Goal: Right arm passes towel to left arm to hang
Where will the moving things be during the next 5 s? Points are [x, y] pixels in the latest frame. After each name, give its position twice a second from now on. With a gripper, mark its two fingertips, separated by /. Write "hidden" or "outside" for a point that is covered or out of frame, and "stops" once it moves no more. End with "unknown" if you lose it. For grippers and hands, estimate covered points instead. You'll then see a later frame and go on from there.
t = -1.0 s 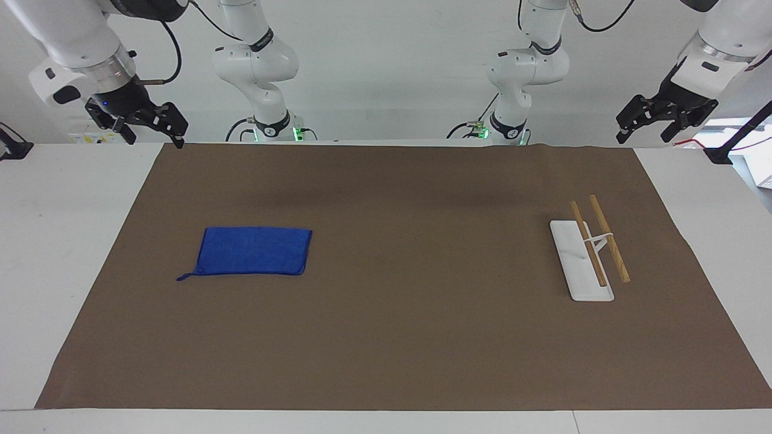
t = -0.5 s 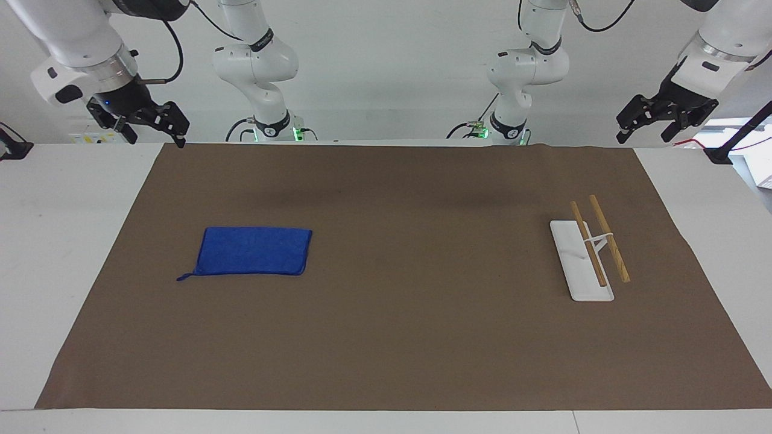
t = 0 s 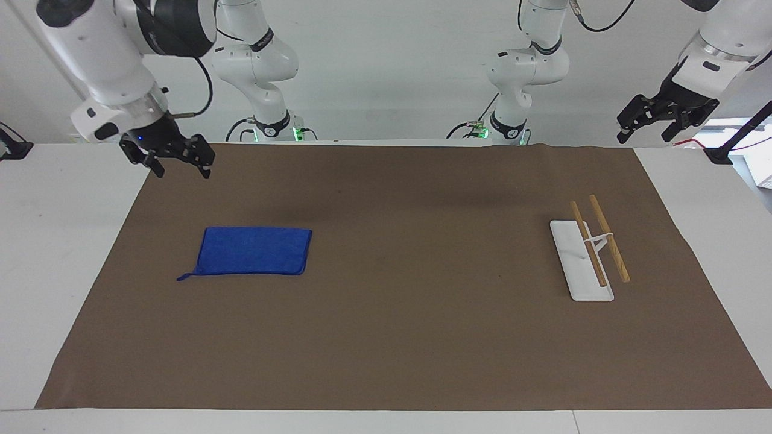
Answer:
blue towel: [253, 251] [253, 251] [253, 251] [253, 251] [253, 252] [272, 251] [335, 228] [413, 196] [454, 190] [471, 185] [473, 184]
robot's left gripper: [627, 137]/[668, 135] [629, 138]/[670, 135] [628, 138]/[669, 136] [629, 138]/[669, 136] [630, 138]/[670, 136] [630, 138]/[670, 136] [628, 147]/[668, 144] [587, 180]/[618, 169] [550, 193]/[574, 175] [529, 195]/[544, 173] [494, 196]/[510, 173]
robot's right gripper: [164, 176]/[207, 177] [222, 232]/[257, 233] [235, 246]/[265, 246] [241, 248]/[264, 247] [251, 249]/[254, 249] [260, 243]/[262, 242] [331, 220]/[333, 220] [405, 190]/[407, 191] [448, 180]/[450, 182] [464, 175]/[465, 176] [468, 174]/[469, 175]

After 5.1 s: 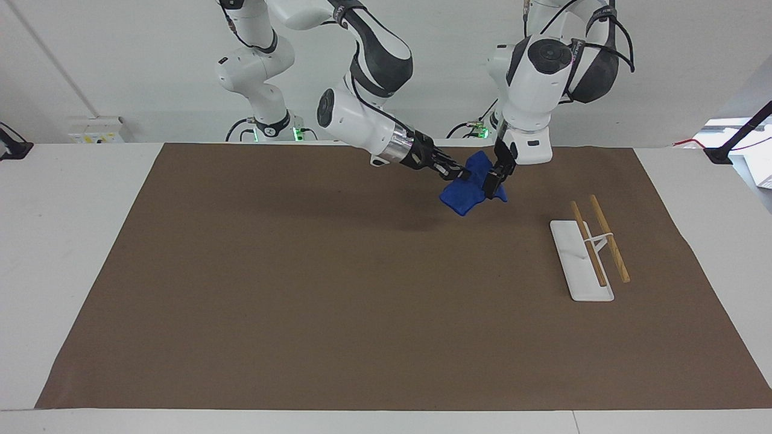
blue towel: [473, 184] [473, 184] [475, 183] [496, 194] [546, 215] [586, 227] [602, 248] [610, 250] [616, 249] [618, 250] [609, 255]
robot's left gripper: [492, 196]/[509, 173] [488, 195]/[506, 175] [494, 191]/[498, 187] [506, 190]/[507, 190] [572, 190]/[573, 189] [611, 221]/[611, 221] [656, 244]/[656, 243] [669, 245]/[669, 244] [676, 247]/[677, 246] [682, 247]/[682, 246] [647, 247]/[647, 246]
robot's right gripper: [468, 174]/[469, 176] [468, 174]/[469, 176] [470, 172]/[471, 173] [467, 169]/[473, 176] [402, 195]/[432, 201] [273, 213]/[311, 218] [194, 164]/[239, 170] [158, 133]/[204, 137] [145, 135]/[190, 141] [148, 139]/[193, 145] [155, 137]/[201, 142]

